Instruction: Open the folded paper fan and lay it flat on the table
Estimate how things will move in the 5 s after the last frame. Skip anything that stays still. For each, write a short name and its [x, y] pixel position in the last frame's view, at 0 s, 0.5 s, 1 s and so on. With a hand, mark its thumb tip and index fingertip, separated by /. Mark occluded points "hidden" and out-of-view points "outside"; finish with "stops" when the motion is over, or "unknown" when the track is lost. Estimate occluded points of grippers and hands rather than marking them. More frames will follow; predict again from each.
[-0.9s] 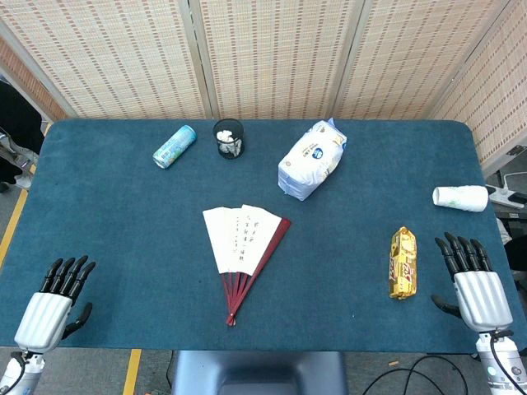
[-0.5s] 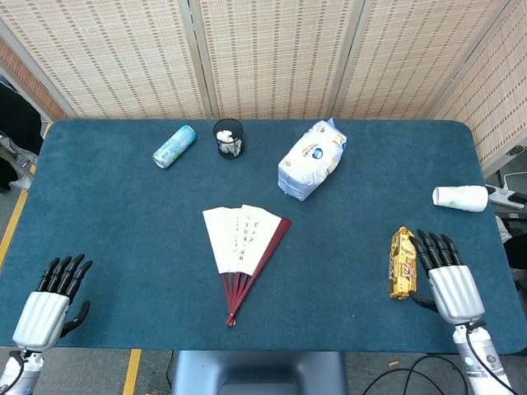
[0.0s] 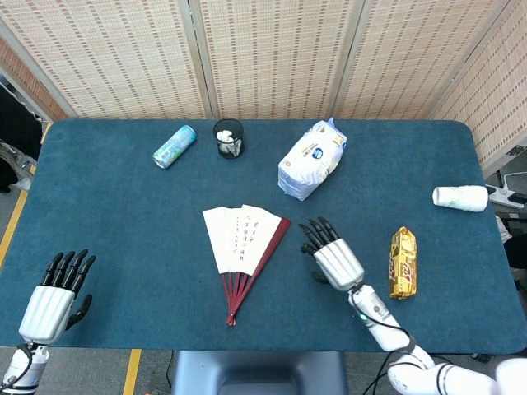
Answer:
white and red paper folding fan: [243, 249] [243, 249] [239, 248] [235, 244] [224, 241] [198, 239] [179, 237] [171, 238] [181, 232] [194, 209] [204, 212]
left robot hand: [90, 295]/[95, 257] [85, 293]/[88, 254] [82, 291]/[87, 253] [83, 290]/[88, 256] [103, 291]/[109, 260] [138, 294]/[140, 248] [173, 277]/[164, 242] [180, 264]/[170, 229] [175, 255]/[168, 222] [152, 252]/[151, 228] [127, 246]/[127, 224]
right robot hand: [313, 274]/[300, 225] [262, 268]/[247, 230] [255, 262]/[244, 230] [246, 254]/[235, 223] [233, 237]/[222, 207] [208, 225]/[199, 195] [191, 223]/[184, 193] [186, 223]/[180, 195] [196, 216]/[189, 186] [225, 216]/[215, 182] [258, 235]/[248, 199]

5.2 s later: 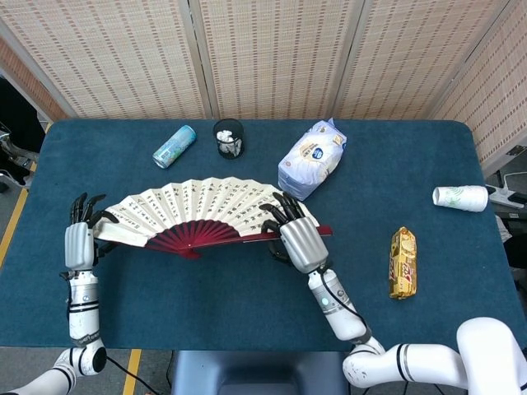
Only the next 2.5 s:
white and red paper folding fan: [207, 216] [206, 231] [219, 249] [221, 253] stops
left robot hand: [117, 243]/[118, 221] [111, 250]/[108, 227] [110, 259]/[103, 223] [103, 264]/[100, 228] [89, 286]/[90, 246] [77, 303]/[82, 261]
right robot hand: [270, 244]/[260, 207] [276, 260]/[268, 225] [289, 278]/[277, 237] [316, 294]/[298, 251] [383, 305]/[374, 253] [436, 314]/[435, 254]

